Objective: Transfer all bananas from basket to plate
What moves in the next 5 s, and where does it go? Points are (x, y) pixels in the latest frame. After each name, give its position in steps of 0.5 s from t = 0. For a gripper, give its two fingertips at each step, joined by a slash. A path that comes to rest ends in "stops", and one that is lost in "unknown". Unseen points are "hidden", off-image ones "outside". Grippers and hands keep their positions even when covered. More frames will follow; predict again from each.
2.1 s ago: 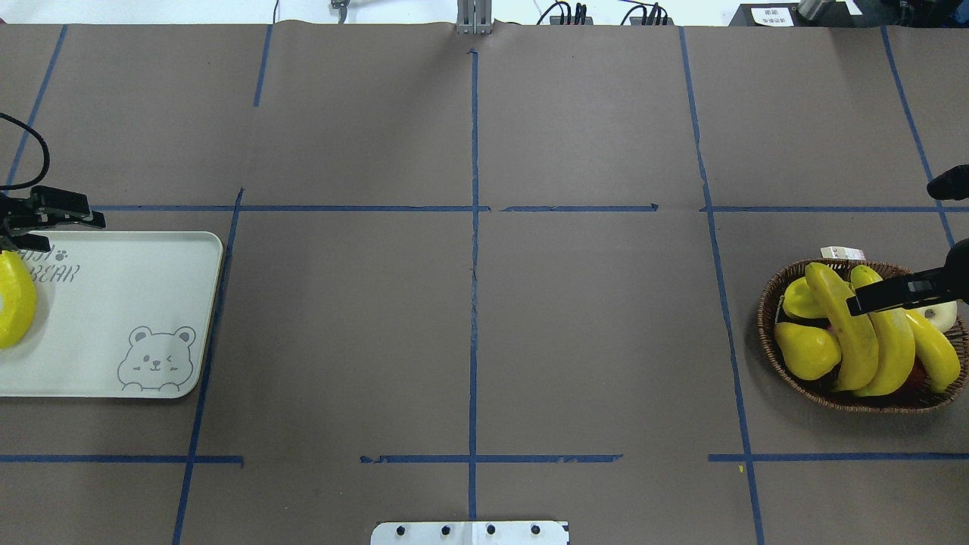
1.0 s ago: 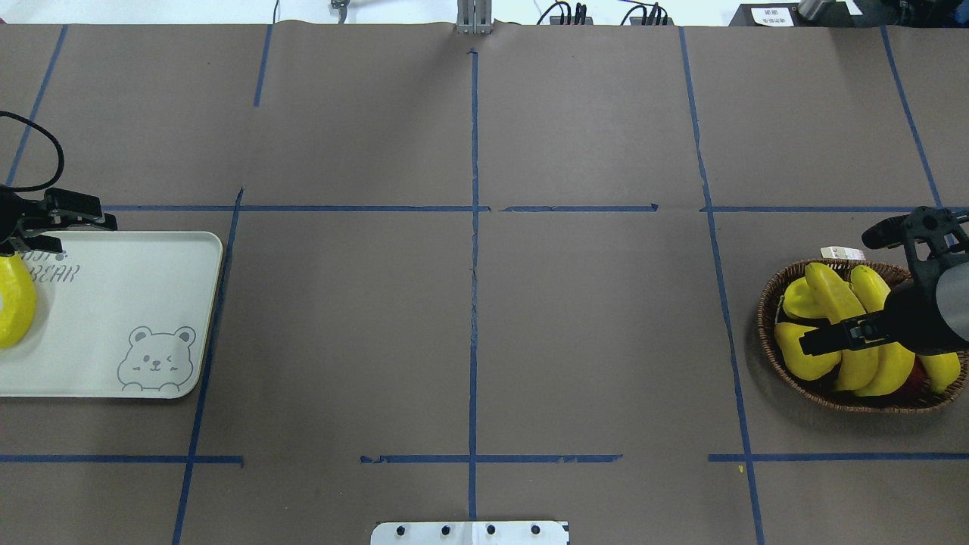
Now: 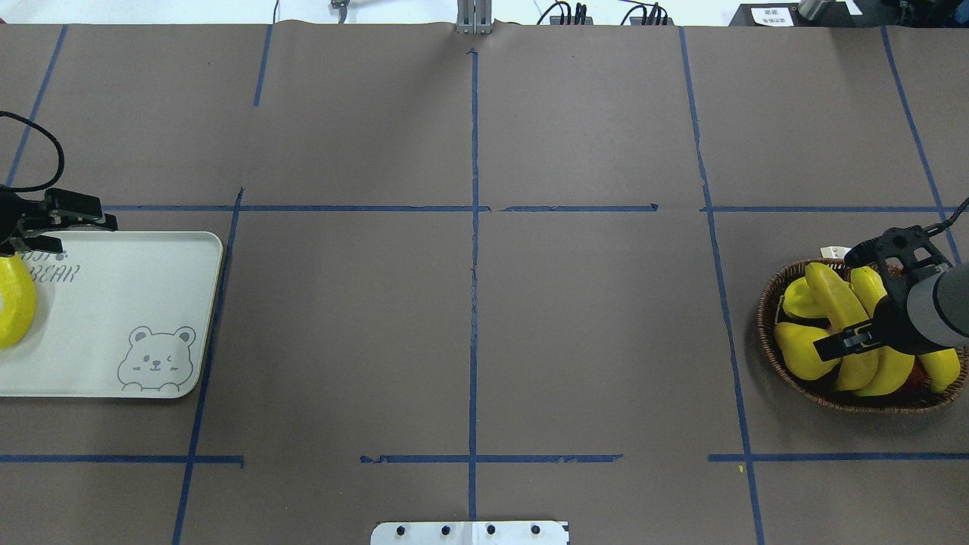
curved yellow banana: (851, 325) (844, 326) (833, 325) (818, 312) (770, 295) (665, 288) (560, 280) (478, 278) (455, 287) (451, 297) (451, 298)
robot's left gripper: (63, 247)/(115, 227) (63, 248)/(115, 227) (64, 248)/(115, 228) (66, 248)/(118, 228) (107, 243)/(156, 223) (211, 219)/(255, 188) (310, 223)/(355, 183) (368, 241)/(415, 201) (410, 255)/(455, 217) (433, 258)/(467, 226) (444, 254)/(464, 236)
robot's right gripper: (821, 353)/(874, 334) (824, 354)/(867, 339) (827, 349)/(852, 340) (813, 334)/(838, 325) (729, 299)/(754, 295) (612, 292)/(638, 291) (515, 295)/(542, 296) (456, 295)/(484, 295) (439, 302)/(468, 303) (435, 309)/(464, 310) (435, 311)/(463, 311)

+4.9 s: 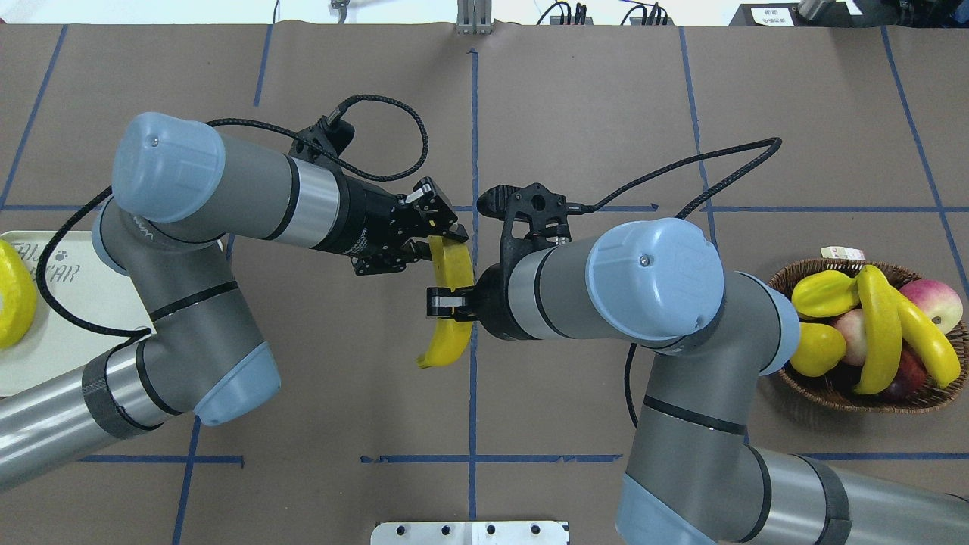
curved yellow banana: (451, 298) (450, 300) (436, 300) (397, 291) (278, 280) (146, 284) (59, 290) (46, 290) stops
robot's left gripper: (444, 254)/(464, 236) (445, 255)/(463, 238) (430, 254)/(448, 238) (363, 246)/(382, 232) (250, 234)/(270, 221) (122, 242)/(144, 231) (43, 252)/(66, 242) (34, 258)/(55, 247) (20, 252)/(42, 241) (4, 243)/(59, 216) (58, 225)/(116, 198)
robot's right gripper: (435, 310)/(463, 311) (428, 308)/(472, 310) (433, 300)/(499, 304) (485, 289)/(549, 295) (574, 271)/(641, 274) (656, 285)/(726, 276) (666, 287)/(736, 277) (665, 286)/(735, 276) (664, 286)/(734, 276) (673, 280)/(743, 269) (740, 292)/(809, 274)

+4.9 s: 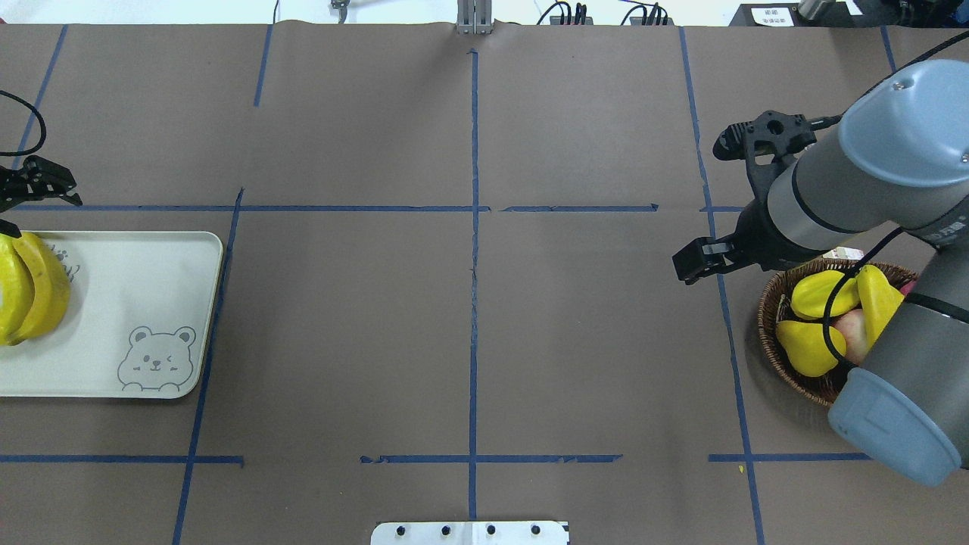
curved yellow banana: (881, 330) (881, 330) (881, 330) (881, 330) (881, 330) (883, 329) (878, 326) (870, 320) (825, 304) (722, 287) (610, 286)
robot's left gripper: (45, 225)/(103, 197) (95, 233)/(152, 205) (106, 236)/(163, 207) (113, 240)/(169, 211) (113, 242)/(170, 213) (113, 243)/(169, 213) (113, 243)/(169, 213) (115, 242)/(171, 213) (134, 244)/(190, 216) (198, 231)/(252, 201) (295, 246)/(349, 217)
robot's right gripper: (723, 286)/(792, 270) (814, 327)/(881, 308) (859, 327)/(927, 322) (867, 340)/(936, 338) (863, 357)/(928, 355) (868, 361)/(910, 359) (868, 359)/(897, 357) (862, 351)/(891, 349) (814, 337)/(843, 336) (694, 304)/(720, 306) (590, 310)/(615, 313)

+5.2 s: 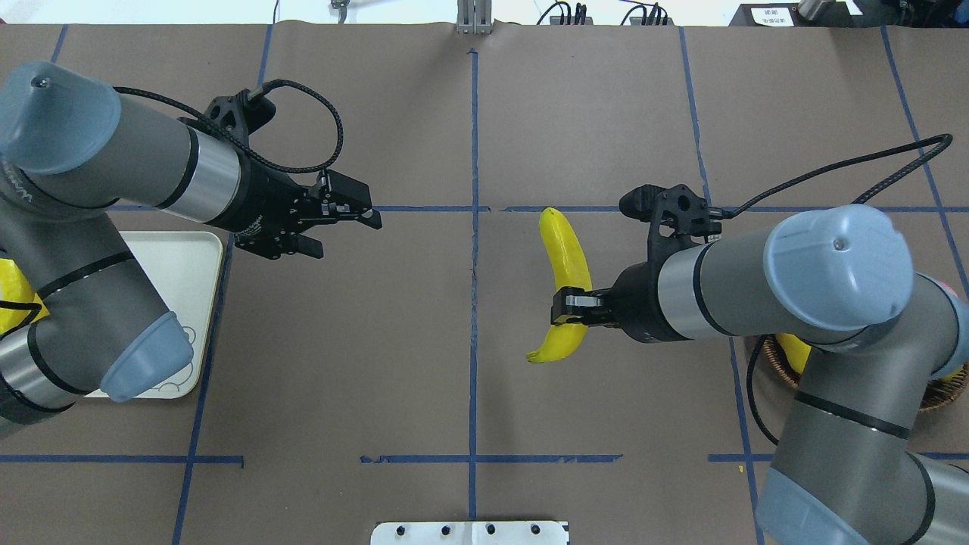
curved yellow banana: (566, 286) (521, 301) (486, 313) (479, 317) (477, 322) (477, 322) (476, 321) (405, 307) (320, 290) (235, 273) (160, 275)
robot's left gripper: (323, 250)/(376, 222) (365, 247)/(417, 216) (426, 267)/(478, 230) (451, 284)/(493, 254) (464, 280)/(494, 257) (470, 277)/(490, 262) (467, 274)/(486, 260) (418, 262)/(436, 247) (327, 240)/(346, 228) (216, 235)/(234, 221) (113, 231)/(132, 217)
robot's right gripper: (555, 317)/(581, 319) (493, 341)/(520, 342) (470, 347)/(498, 347) (464, 347)/(492, 347) (463, 350)/(491, 350) (464, 351)/(492, 351) (451, 343)/(517, 345) (470, 331)/(537, 335) (523, 324)/(592, 330) (560, 306)/(630, 313) (564, 302)/(635, 310)

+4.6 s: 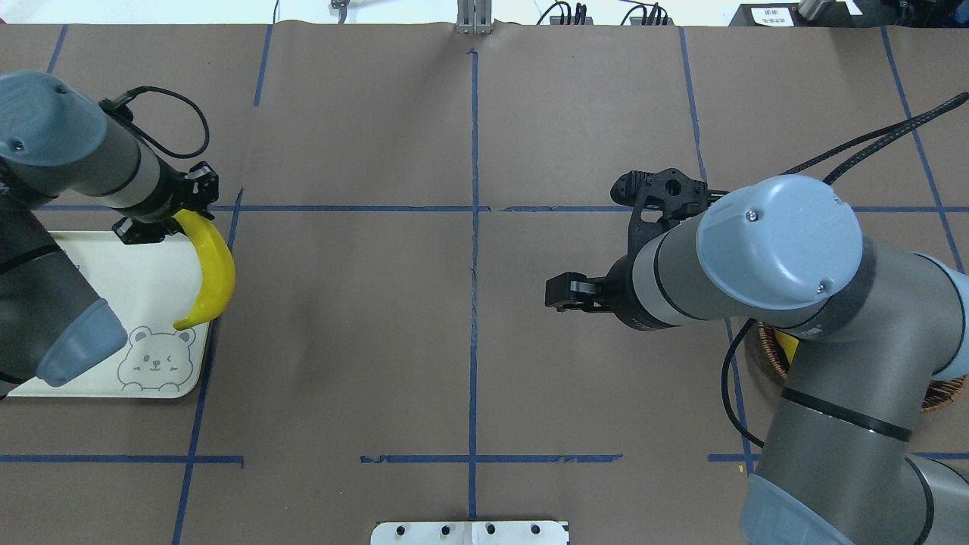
curved yellow banana: (212, 268) (141, 278) (90, 286) (83, 289) stops
robot's left gripper: (185, 231)/(204, 217) (93, 236)/(112, 222) (67, 252)/(86, 239) (63, 258)/(82, 245) (32, 256)/(82, 225) (50, 225)/(103, 190) (126, 226)/(179, 194) (167, 232)/(221, 201) (172, 235)/(225, 205) stops
robot's right gripper: (563, 304)/(633, 311) (564, 302)/(635, 310) (565, 302)/(637, 310) (565, 302)/(637, 310) (568, 301)/(639, 308) (648, 299)/(718, 295) (792, 298)/(857, 272) (902, 319)/(958, 278) (915, 330)/(965, 290) (907, 349)/(953, 311) (906, 358)/(949, 322)

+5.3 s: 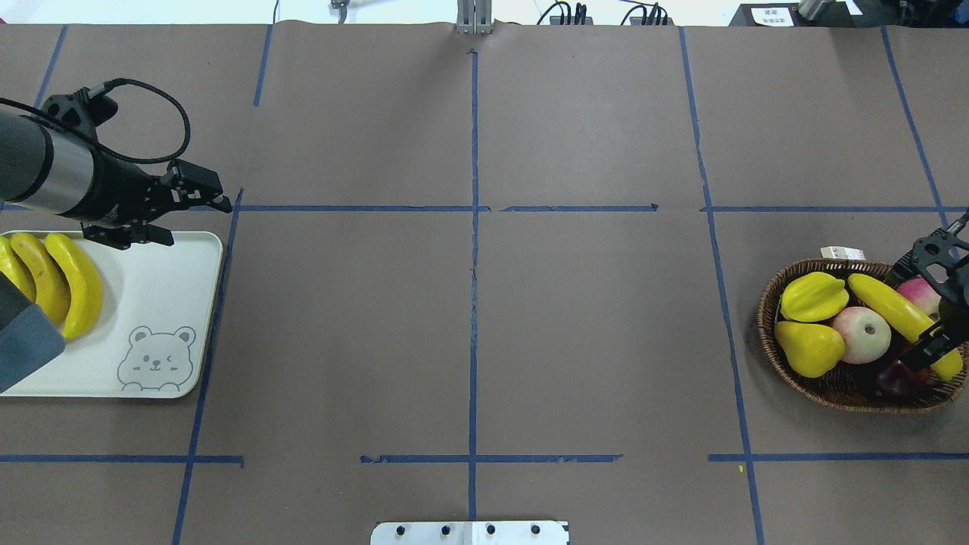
straighter yellow banana: (910, 322) (907, 318) (902, 314) (898, 297) (872, 271) (798, 265) (663, 265) (603, 275) (510, 293) (484, 301) (481, 306)
robot's left gripper: (175, 239)/(228, 209) (175, 239)/(229, 209) (175, 239)/(229, 209) (178, 240)/(231, 210) (203, 240)/(255, 210) (243, 240)/(295, 209) (297, 242)/(348, 204) (350, 248)/(400, 206) (407, 254)/(454, 210) (439, 271)/(485, 230) (458, 281)/(503, 243)
robot's right gripper: (910, 360)/(948, 327) (918, 359)/(949, 332) (919, 353)/(939, 335) (912, 338)/(932, 321) (871, 308)/(893, 294) (765, 281)/(788, 273) (642, 301)/(663, 296) (543, 324)/(564, 321) (481, 336)/(501, 335) (463, 340)/(484, 339) (458, 343)/(479, 342)

